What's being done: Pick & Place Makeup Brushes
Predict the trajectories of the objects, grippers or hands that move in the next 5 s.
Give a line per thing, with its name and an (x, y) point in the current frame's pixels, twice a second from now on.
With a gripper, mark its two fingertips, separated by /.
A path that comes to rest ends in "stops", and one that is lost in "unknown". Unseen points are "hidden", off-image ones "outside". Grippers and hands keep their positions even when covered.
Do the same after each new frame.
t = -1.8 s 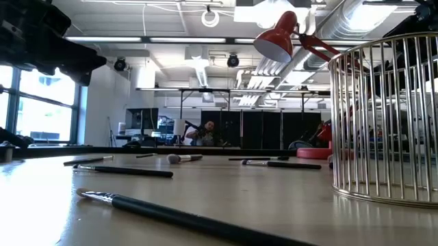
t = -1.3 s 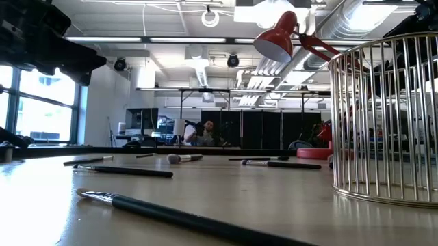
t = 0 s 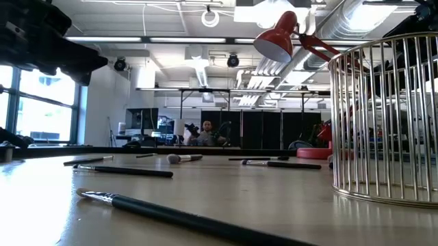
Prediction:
robot's left gripper: (106, 64)/(97, 58) (112, 68)/(107, 63) (122, 70)/(121, 66) (129, 67)/(132, 65) (126, 82)/(131, 80) (133, 99)/(139, 97) (144, 110)/(150, 107) (168, 104)/(174, 103) (184, 125)/(190, 125) (188, 140)/(199, 139) (180, 141)/(198, 140)

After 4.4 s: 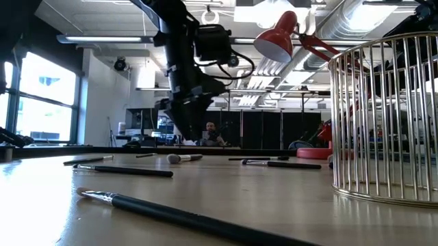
large fluffy makeup brush: (185, 159) (185, 159) (185, 159) (185, 159) (183, 158) (189, 151) (184, 137) (174, 118) (169, 100) (176, 82) (183, 65)
robot's left gripper: (188, 140)/(199, 139) (180, 141)/(198, 140) (172, 154)/(190, 153) (171, 169)/(188, 169) (170, 171)/(172, 172) (173, 160)/(175, 161) (180, 137)/(181, 137) (174, 106)/(175, 106) (162, 107)/(162, 107) (171, 100)/(172, 99) (177, 66)/(178, 64)
robot's right gripper: (358, 87)/(358, 87) (358, 87)/(358, 87) (358, 87)/(358, 87) (358, 87)/(358, 87) (358, 87)/(358, 87) (358, 87)/(358, 87) (358, 88)/(358, 88) (353, 69)/(353, 69) (334, 3)/(334, 3) (266, 22)/(266, 22) (242, 45)/(242, 44)

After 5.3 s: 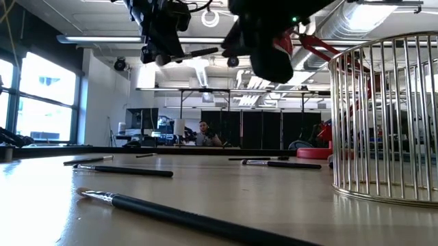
large fluffy makeup brush: (187, 55) (192, 46) (196, 40) (199, 40) (201, 38) (203, 39) (217, 47) (244, 54) (270, 61) (303, 31) (336, 13)
robot's left gripper: (181, 59)/(181, 57) (185, 47)/(185, 44) (190, 42)/(191, 39) (194, 43)/(195, 39) (198, 35)/(199, 31) (200, 40)/(202, 34) (202, 56)/(205, 45) (199, 68)/(204, 59) (149, 74)/(154, 70) (134, 85)/(138, 81) (132, 84)/(137, 82)
robot's right gripper: (221, 53)/(221, 46) (207, 50)/(206, 38) (207, 45)/(206, 34) (207, 47)/(205, 35) (206, 44)/(205, 35) (209, 46)/(208, 41) (211, 51)/(210, 46) (219, 57)/(218, 53) (262, 73)/(262, 71) (294, 36)/(295, 38) outside

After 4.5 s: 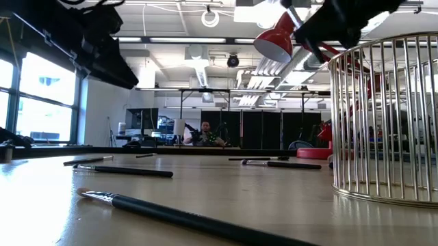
large fluffy makeup brush: (303, 31) (336, 13) (349, 3) (369, 74) (376, 99) (380, 107) (382, 111) stops
robot's left gripper: (134, 85)/(138, 81) (132, 84)/(137, 82) (131, 86)/(136, 83) (131, 87)/(135, 83) (131, 87)/(136, 83) (131, 87)/(135, 84) (131, 87)/(134, 85) (129, 91)/(131, 87) (126, 96)/(128, 93) stops
robot's right gripper: (294, 36)/(295, 38) outside outside (331, 7)/(328, 18) (328, 13)/(327, 19) outside (256, 38)/(256, 38) (244, 84)/(245, 84) (248, 121)/(252, 122) (254, 152)/(258, 151) (253, 166)/(257, 164)

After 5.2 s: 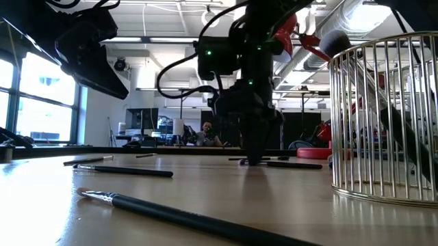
slim black makeup brush: (281, 165) (287, 163) (264, 163) (263, 163) (262, 164) (261, 164) (261, 164) (262, 163) (267, 140) (278, 86) (285, 54)
robot's right gripper: (256, 175)/(257, 175) (257, 158)/(257, 158) (261, 76)/(261, 76) (260, 90)/(260, 90) (228, 131)/(229, 131) (224, 150)/(226, 150) (218, 154)/(220, 153) (228, 175)/(230, 174) (219, 170)/(219, 170) (222, 101)/(222, 101) (275, 6)/(275, 6)

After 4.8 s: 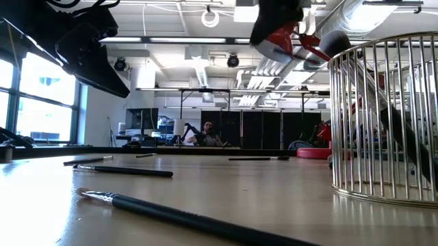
slim black makeup brush: (285, 54) hidden hidden hidden hidden (387, 60) (388, 108) (389, 127) stops
robot's left gripper: (127, 94)/(129, 92) (128, 94)/(129, 92) (128, 94)/(130, 91) (127, 94)/(129, 92) (127, 94)/(129, 91) (131, 91)/(133, 87) (130, 91)/(132, 87) (130, 91)/(132, 87) (129, 93)/(129, 89) (106, 110)/(99, 106) (103, 115)/(105, 111)
robot's right gripper: (252, 44)/(252, 44) outside outside outside (323, 39)/(323, 39) (328, 17)/(328, 17) (331, 12)/(330, 24) outside/(328, 8) (337, 75)/(337, 76) (324, 75)/(324, 75) (314, 68)/(314, 68)

